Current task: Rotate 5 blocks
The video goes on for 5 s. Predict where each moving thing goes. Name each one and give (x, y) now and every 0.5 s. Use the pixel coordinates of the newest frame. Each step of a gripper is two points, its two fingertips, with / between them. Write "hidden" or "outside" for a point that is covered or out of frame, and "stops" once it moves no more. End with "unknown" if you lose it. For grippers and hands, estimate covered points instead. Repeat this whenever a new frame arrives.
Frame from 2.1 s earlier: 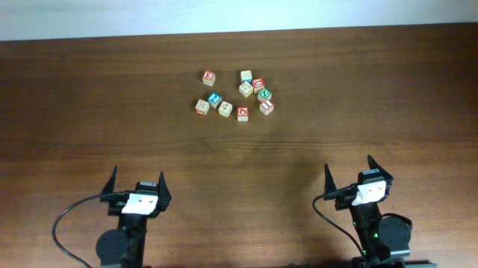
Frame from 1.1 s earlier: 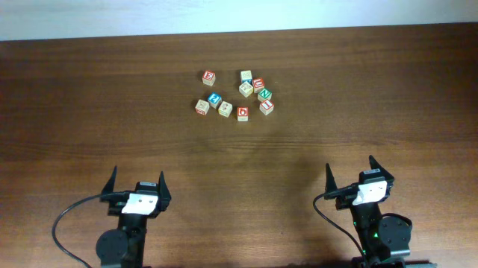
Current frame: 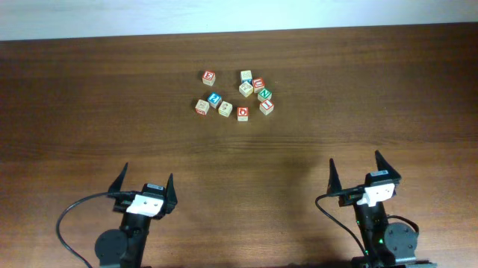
red letter I block: (267, 107) (267, 107) (267, 107) (267, 107) (273, 122) (282, 144) (284, 150) (285, 153) (286, 157) stops
red letter O block: (243, 114) (243, 114) (243, 114) (243, 114) (243, 114) (243, 114) (244, 117) (246, 120) (248, 124) (264, 154) (269, 162)
robot's left gripper: (128, 165)/(168, 175) (127, 136)/(167, 152) (147, 96)/(179, 108) (149, 93)/(177, 96) (129, 94)/(160, 88) (128, 94)/(161, 88) (127, 94)/(162, 87) (122, 89)/(159, 81) (122, 89)/(159, 82) (120, 89)/(158, 82) (118, 87)/(155, 80)
robot's right gripper: (333, 159)/(374, 151) (330, 135)/(372, 122) (302, 96)/(333, 85) (259, 94)/(282, 87) (259, 110)/(269, 106) (275, 140)/(283, 139) (269, 136)/(288, 134) (230, 115)/(248, 112) (242, 116)/(248, 114) (260, 156)/(267, 155) (232, 111)/(251, 107)

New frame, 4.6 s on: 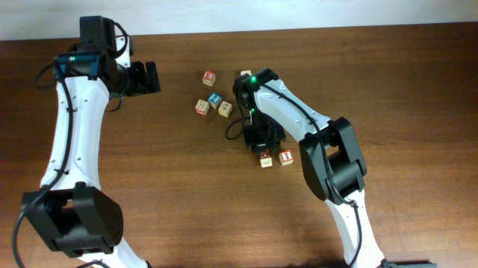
wooden picture block with yellow side: (226, 109) (226, 109) (227, 111) (232, 121) (248, 160) (254, 169) stops
wooden picture block with red side: (202, 107) (202, 107) (202, 107) (202, 107) (202, 107) (202, 107) (202, 108) (199, 111) (196, 115) hidden (234, 158)
robot's left gripper: (120, 89)/(158, 82) (115, 87)/(153, 79) (109, 87)/(147, 79) (109, 88)/(147, 80) (110, 89)/(147, 81) (110, 90)/(147, 82) (107, 91)/(145, 83) (107, 93)/(146, 85) (77, 100)/(116, 88) stops
robot's right gripper: (260, 157)/(269, 156) (224, 98)/(243, 95) (221, 102)/(239, 105) (228, 117)/(235, 117) (240, 164)/(250, 162) (220, 127)/(236, 124) (204, 98)/(222, 101) (205, 101)/(221, 101) (186, 117)/(205, 116) (186, 115)/(204, 111) (214, 144)/(224, 141)

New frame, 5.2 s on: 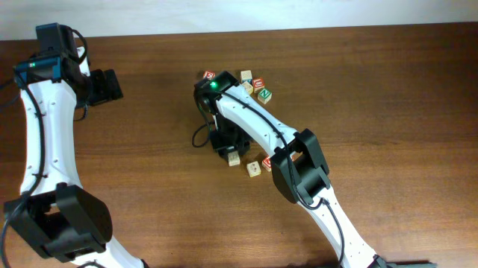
red letter I block: (286, 157) (286, 157) (286, 157) (286, 157) (286, 157) (286, 157) (286, 157) (286, 157) (286, 157) (272, 163) (254, 170)
red letter O block: (270, 163) (270, 163) (270, 163) (270, 163) (270, 163) (270, 163) (270, 163) (270, 163) (270, 163) (258, 167) (243, 171)
wooden picture block with yellow side: (254, 169) (254, 169) (254, 169) (254, 169) (254, 169) (254, 169) (254, 169) (254, 169) (254, 169) (244, 172) (232, 175)
green letter N block: (264, 96) (264, 96) (265, 98) (270, 107) (274, 119) (276, 126) (276, 126) (277, 126) (308, 143) (297, 156) (269, 165)
robot's left gripper: (78, 104)/(116, 92) (78, 106)/(117, 94) (78, 106)/(117, 94) (78, 106)/(117, 94) (78, 106)/(117, 94) (79, 109)/(118, 97) (87, 107)/(125, 94) (87, 107)/(125, 94) (93, 105)/(131, 93) (111, 101)/(149, 93) (116, 102)/(153, 94)
robot's right gripper: (228, 162)/(239, 158) (220, 150)/(234, 145) (260, 80)/(281, 84) (261, 90)/(271, 92) (273, 118)/(283, 118) (301, 119)/(325, 118) (266, 128)/(288, 125) (272, 126)/(282, 125) (306, 145)/(315, 145) (292, 156)/(300, 156) (261, 169)/(277, 165)

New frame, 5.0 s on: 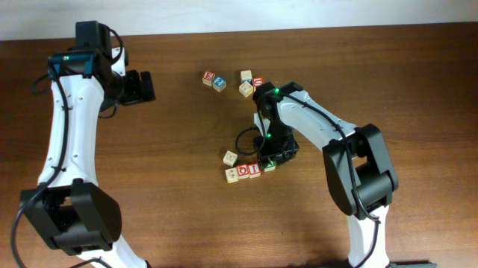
wooden picture block with red side: (230, 159) (230, 159) (230, 159) (213, 162) (206, 167) (212, 174) (216, 179) (216, 179) hidden hidden (215, 179)
robot's left gripper: (116, 102)/(153, 94) (163, 110)/(179, 108) (222, 148)/(248, 152) (224, 157)/(233, 158) (209, 163)/(218, 163) (205, 165)/(210, 165) (208, 174)/(230, 173) (152, 98)/(187, 92) (200, 191)/(223, 184) (215, 196)/(234, 188) (192, 174)/(208, 163)
robot's right gripper: (261, 169)/(277, 165) (260, 128)/(284, 126) (304, 113)/(328, 118) (304, 114)/(328, 118) (304, 114)/(328, 118) (299, 117)/(323, 119) (299, 117)/(322, 119) (279, 143)/(309, 140) (262, 191)/(290, 191) (246, 188)/(266, 191) (247, 185)/(263, 187)

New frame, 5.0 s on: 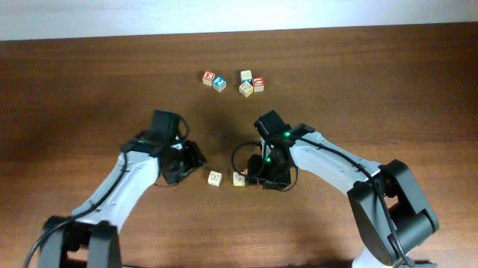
robot's left gripper: (192, 174)/(208, 163) (156, 163)/(173, 149) (156, 164)/(173, 149) (155, 164)/(172, 149) (149, 160)/(167, 145) (148, 161)/(167, 145) (148, 162)/(167, 147) (110, 164)/(126, 145) (111, 167)/(127, 148) stops
robot's right gripper: (247, 185)/(263, 187) (262, 184)/(278, 178) (264, 182)/(273, 178) (262, 169)/(271, 163) (242, 196)/(254, 193) (240, 185)/(250, 184) (236, 171)/(245, 170) (211, 188)/(211, 188) (212, 182)/(212, 182) (220, 181)/(220, 181) (218, 180)/(218, 180)

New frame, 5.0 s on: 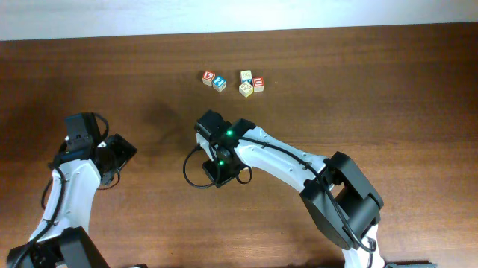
robot's left gripper: (111, 168)/(127, 149) (111, 169)/(128, 150) (111, 169)/(128, 150) (111, 169)/(128, 151) (131, 165)/(147, 153) (135, 159)/(153, 147) stops
robot's right gripper: (218, 180)/(218, 180) (219, 180)/(220, 180) (211, 186)/(211, 185) (227, 170)/(227, 170) (237, 146)/(243, 143) (242, 176)/(253, 175) (243, 173)/(245, 173) (241, 172)/(242, 172) (240, 169)/(240, 169) (274, 147)/(278, 147) (275, 145)/(279, 145)

